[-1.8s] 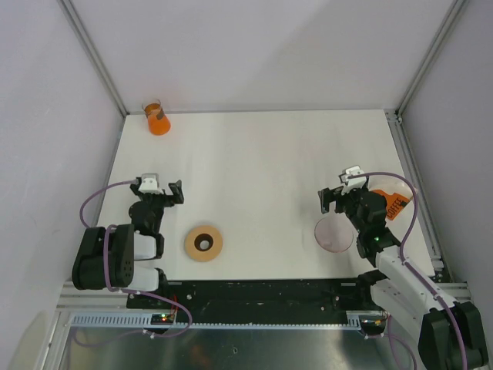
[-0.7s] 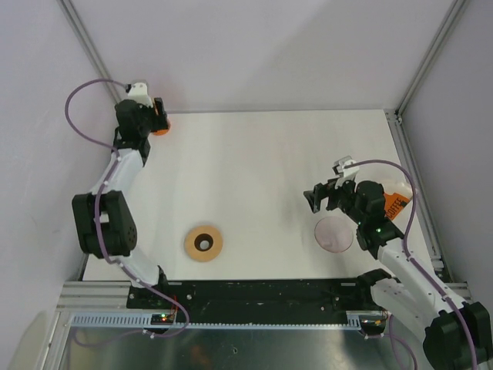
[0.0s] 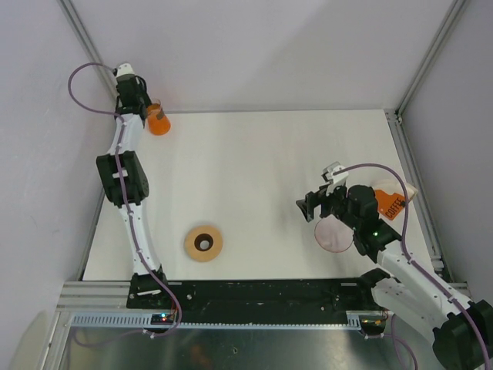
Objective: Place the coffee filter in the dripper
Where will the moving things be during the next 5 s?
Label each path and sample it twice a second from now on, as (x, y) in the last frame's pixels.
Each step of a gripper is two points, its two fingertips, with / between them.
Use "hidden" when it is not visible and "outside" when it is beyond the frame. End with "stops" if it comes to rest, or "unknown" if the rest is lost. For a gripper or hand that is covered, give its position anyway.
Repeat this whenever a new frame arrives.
orange glass carafe: (157, 119) (157, 119) (159, 122) (176, 136) (221, 167) (247, 187) (253, 192) stops
robot's left gripper: (135, 101)/(143, 98) (139, 106)/(146, 103) (146, 109)/(146, 109) (164, 123)/(164, 123) (225, 154)/(225, 154) (243, 174)/(243, 174) (248, 173)/(253, 176) (236, 157)/(253, 164) (188, 175)/(207, 186) (184, 222)/(199, 237) (189, 231)/(199, 242)
robot's right gripper: (297, 201)/(319, 188) (299, 199)/(322, 186) (301, 198)/(323, 185) (301, 189)/(325, 177) (300, 192)/(325, 182) (302, 194)/(327, 184) (298, 197)/(322, 185) (297, 197)/(321, 185) (295, 200)/(318, 187) (295, 203)/(319, 190) (296, 206)/(319, 192)

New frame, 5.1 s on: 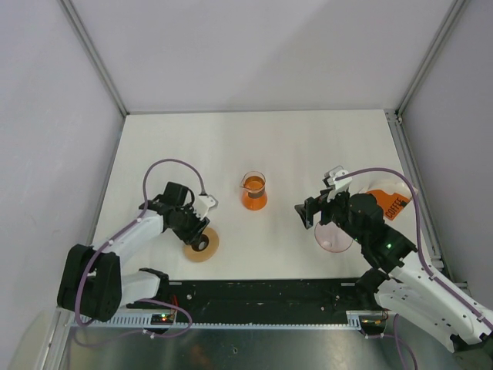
wooden dripper ring: (200, 244) (201, 238) (201, 206) (223, 182) (252, 172) (254, 177) (256, 181) stops
robot's left gripper: (192, 233)/(199, 241) (193, 228)/(199, 234) (191, 195)/(198, 201) (216, 160)/(223, 167) (245, 159)/(250, 166) (248, 168)/(253, 176) (248, 167)/(254, 176) (248, 160)/(258, 175) (290, 178)/(300, 196) (313, 218)/(323, 234) (318, 223)/(323, 229)
robot's right gripper: (296, 206)/(319, 192) (295, 205)/(319, 191) (293, 204)/(316, 190) (288, 193)/(312, 181) (293, 192)/(319, 183) (295, 195)/(321, 186) (298, 194)/(324, 186) (322, 190)/(349, 190) (342, 190)/(366, 200) (346, 195)/(371, 205) (357, 197)/(383, 209)

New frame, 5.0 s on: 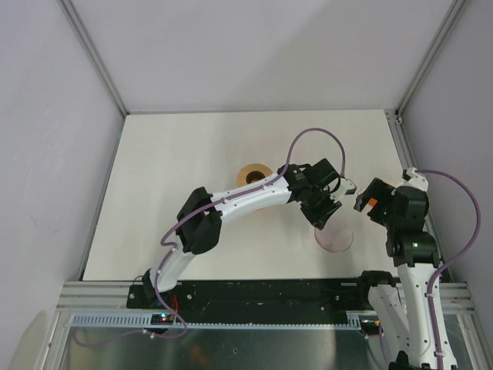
clear pink dripper cone: (334, 234) (330, 243) (319, 233) (310, 222) (309, 221) (307, 219) (304, 210) (292, 182) (265, 166) (255, 167) (253, 168)
robot's left gripper: (319, 224)/(322, 229) (320, 231)/(320, 231) (310, 218)/(310, 218) (301, 210)/(301, 210) (299, 209)/(299, 209) (299, 205)/(299, 205) (292, 194)/(303, 205) (255, 142)/(271, 155) (223, 132)/(240, 142) (228, 145)/(243, 153) (237, 160)/(242, 163)
robot's right gripper: (358, 197)/(384, 209) (360, 197)/(386, 209) (342, 200)/(364, 204) (315, 217)/(336, 220) (322, 219)/(328, 220) (323, 218)/(323, 218) (323, 217)/(323, 217) (311, 183)/(311, 183) (277, 160)/(277, 160) (271, 164)/(271, 164) (269, 165)/(269, 165)

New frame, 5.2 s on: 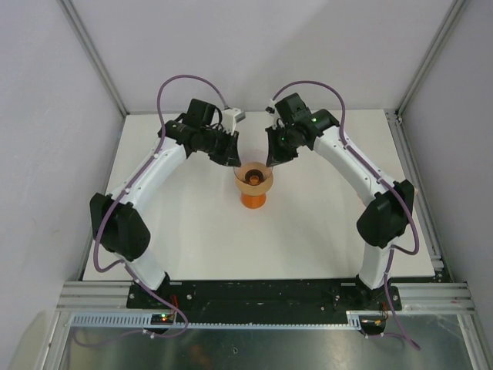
robot's left gripper: (240, 165)/(240, 165) (241, 162)/(241, 162) (243, 160)/(243, 160) (243, 158)/(243, 158) (241, 154)/(241, 154) (238, 162)/(242, 164) (234, 156)/(243, 160) (232, 153)/(244, 158) (226, 143)/(242, 151) (223, 140)/(239, 150) (222, 142)/(238, 153)
robot's right gripper: (268, 165)/(268, 165) (268, 164)/(268, 164) (268, 164)/(268, 164) (267, 163)/(267, 163) (266, 161)/(266, 161) (257, 165)/(260, 164) (253, 159)/(259, 159) (253, 160)/(265, 159) (259, 144)/(284, 139) (374, 150)/(402, 161) (413, 181)/(432, 196)

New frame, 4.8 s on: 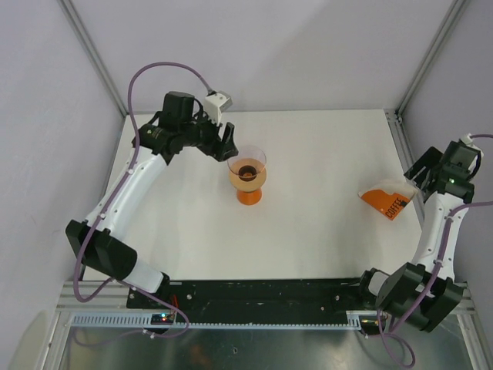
orange pack of coffee filters: (388, 198) (388, 198) (387, 199) (364, 197) (324, 195) (298, 200) (279, 210) stops
robot's left gripper: (222, 141)/(238, 152) (221, 143)/(236, 155) (222, 143)/(236, 156) (223, 143)/(237, 156) (233, 148)/(242, 161) (270, 179)/(272, 189) (280, 191)/(281, 197) (287, 201)/(288, 212) (290, 206)/(291, 213) (290, 207)/(291, 210) (290, 205)/(290, 209)
robot's right gripper: (412, 175)/(433, 191) (409, 191)/(420, 200) (411, 197)/(416, 201) (401, 194)/(401, 194) (353, 184)/(353, 184) (319, 192)/(319, 192) (306, 195)/(306, 195) stops

